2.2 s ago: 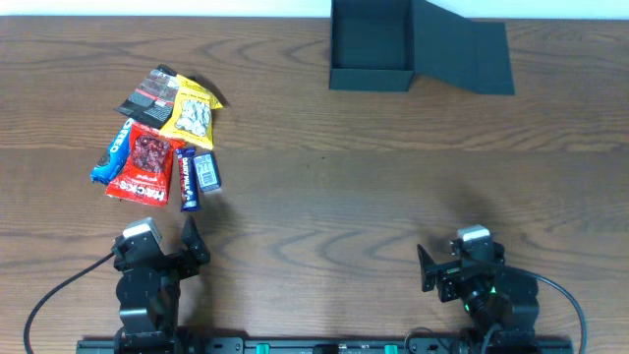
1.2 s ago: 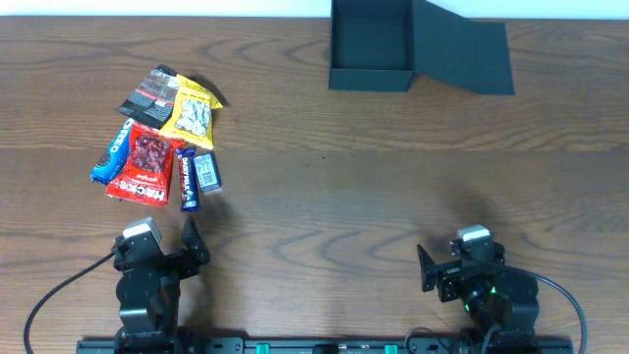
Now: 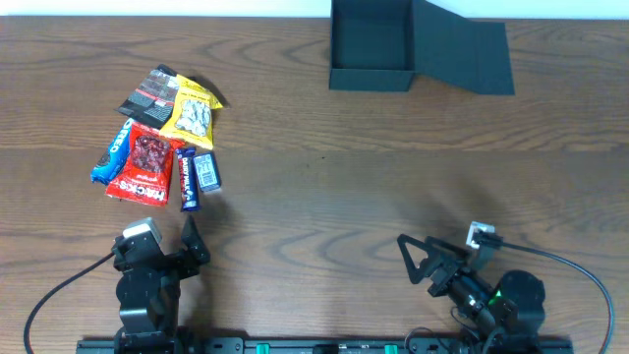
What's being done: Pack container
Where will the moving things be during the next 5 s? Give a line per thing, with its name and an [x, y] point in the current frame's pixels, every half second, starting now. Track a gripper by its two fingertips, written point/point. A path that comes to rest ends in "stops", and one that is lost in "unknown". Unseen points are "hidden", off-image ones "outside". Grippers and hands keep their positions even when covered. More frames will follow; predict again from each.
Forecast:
dark green box with hinged lid: [417, 47] [417, 47] [417, 47] [417, 47] [417, 47] [403, 45] [354, 90] [346, 124] [340, 133] [340, 133] [337, 127]
robot's right gripper: [402, 238]/[426, 240] [399, 207]/[414, 216] [379, 101]/[406, 132] [358, 45]/[375, 82] [390, 63]/[396, 84] [393, 93]/[393, 93] [396, 115]/[396, 115] [396, 123]/[396, 123] [372, 125]/[408, 124] [376, 140]/[392, 141] [385, 147]/[385, 147]

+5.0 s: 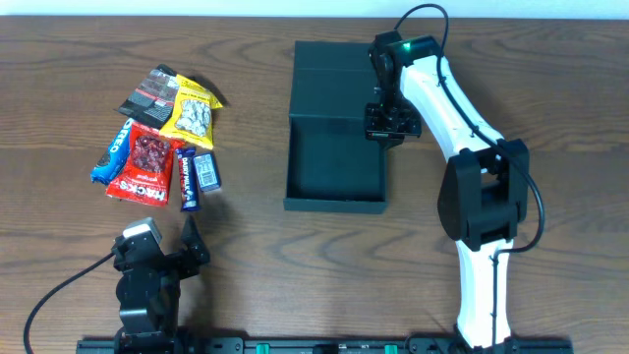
robot's left gripper: [142, 232]/[188, 217] [142, 232]/[188, 217] [142, 232]/[188, 217] [146, 225]/[189, 209] [170, 198]/[194, 187] [146, 145]/[195, 132] [155, 110]/[201, 113] [165, 116]/[209, 123] [106, 56]/[155, 56] [123, 96]/[164, 92] [136, 103]/[170, 98]
robot's right gripper: [385, 147]/[385, 147] [366, 142]/[412, 145] [424, 34]/[492, 38] [428, 36]/[497, 39] [427, 21]/[498, 20] [427, 11]/[499, 8] [431, 24]/[504, 20] [435, 25]/[507, 22] [435, 24]/[507, 21] [435, 21]/[507, 17] [435, 15]/[508, 12]

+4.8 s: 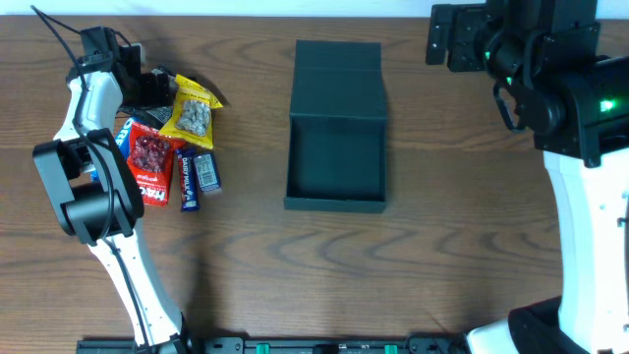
black snack bag: [157, 96] [161, 94] [163, 94] [165, 94] [166, 92] [171, 89] [154, 77] [138, 88] [134, 95] stops
robot's left gripper: [129, 101]/[169, 96] [152, 99]/[167, 98] [147, 95]/[168, 93] [106, 95]/[137, 80] [125, 111]/[152, 94] [152, 102]/[153, 101] [137, 72]/[138, 72] outside [129, 62]/[171, 50] [141, 90]/[179, 76] [137, 98]/[175, 84]
robot's right gripper: [435, 18]/[508, 15] [435, 14]/[508, 11] [435, 14]/[508, 11] [435, 12]/[508, 9] [430, 9]/[503, 7] [427, 12]/[499, 9] [427, 13]/[499, 10] [430, 10]/[502, 8] [430, 12]/[502, 10] [430, 11]/[502, 9] [430, 5]/[503, 3]

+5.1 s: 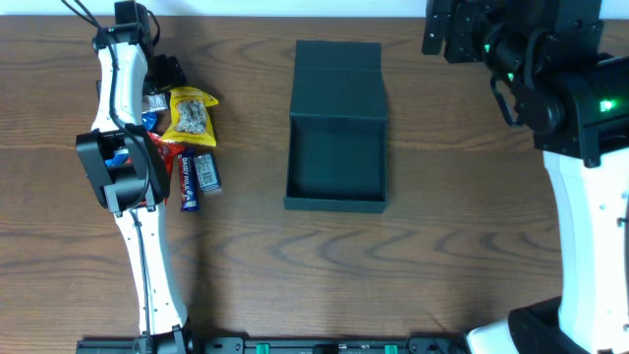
black snack bag: [134, 95] [133, 95] [133, 94] [141, 52] [270, 42] [326, 81] [322, 108] [321, 137] [319, 155] [320, 165] [320, 167]
robot's left gripper: [137, 99]/[175, 85] [144, 96]/[159, 91] [149, 94]/[151, 94] [128, 33]/[130, 32] [275, 38]/[275, 39] [343, 95]/[344, 96] [317, 113]/[317, 114] [310, 149]/[310, 150] [315, 162]/[315, 163] [318, 135]/[320, 176] [269, 76]/[293, 116]
robot's right gripper: [430, 5]/[503, 3] [430, 5]/[503, 3] [430, 5]/[503, 4] [430, 6]/[503, 3] [432, 12]/[506, 1] [472, 10]/outside [489, 16]/[567, 3] [489, 16]/[567, 3] [488, 18]/[566, 4] [488, 23]/[564, 9] [465, 61]/[531, 47]

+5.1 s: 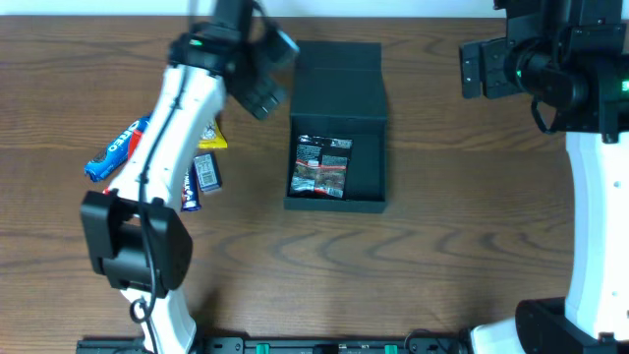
yellow candy bag: [197, 120] [197, 120] [197, 118] [230, 120] [283, 126] [336, 132] [352, 157] [356, 168] stops
robot's left gripper: [235, 63]/[269, 96] [178, 95]/[222, 101] [182, 119]/[217, 119] [195, 115]/[199, 115] [248, 66]/[253, 67] [338, 132]/[342, 134] [345, 159]/[349, 160] [351, 178]/[355, 179] [333, 173]/[374, 188] [359, 139]/[361, 139] [352, 171]/[353, 172]
robot's right gripper: [463, 62]/[530, 48] [462, 63]/[529, 51] [462, 63]/[530, 51] [462, 62]/[530, 50] [475, 56]/[543, 47] [532, 51]/[605, 53] [533, 51]/[606, 53] [529, 51]/[601, 53] stops

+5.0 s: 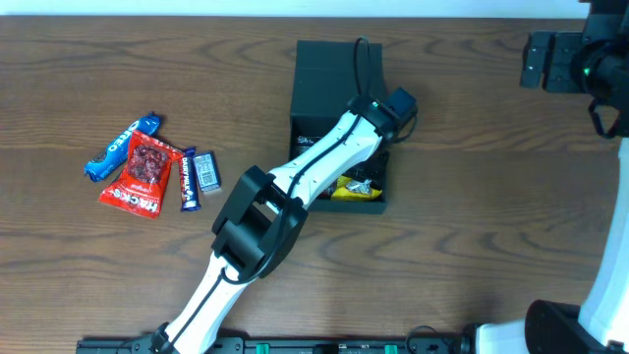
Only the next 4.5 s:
red Hacks candy bag: [142, 174] [142, 174] [142, 174] [142, 174] [142, 175] [141, 173] [150, 153] [193, 128] [299, 150] [312, 165]
robot's left gripper: [352, 171]/[353, 172] [345, 153]/[346, 153] [223, 108]/[224, 108] [136, 146]/[171, 139] [122, 163]/[162, 153] [144, 167]/[156, 165] [146, 163]/[148, 163] [198, 103]/[200, 102] [315, 136]/[317, 135] [316, 150]/[318, 149]
robot's right gripper: [526, 51]/[598, 53] [527, 50]/[598, 52] [526, 50]/[598, 52] [527, 49]/[598, 51] [526, 50]/[598, 51] [526, 49]/[598, 51] [526, 50]/[597, 52] [528, 48]/[598, 54] [565, 54]/outside [565, 54]/outside

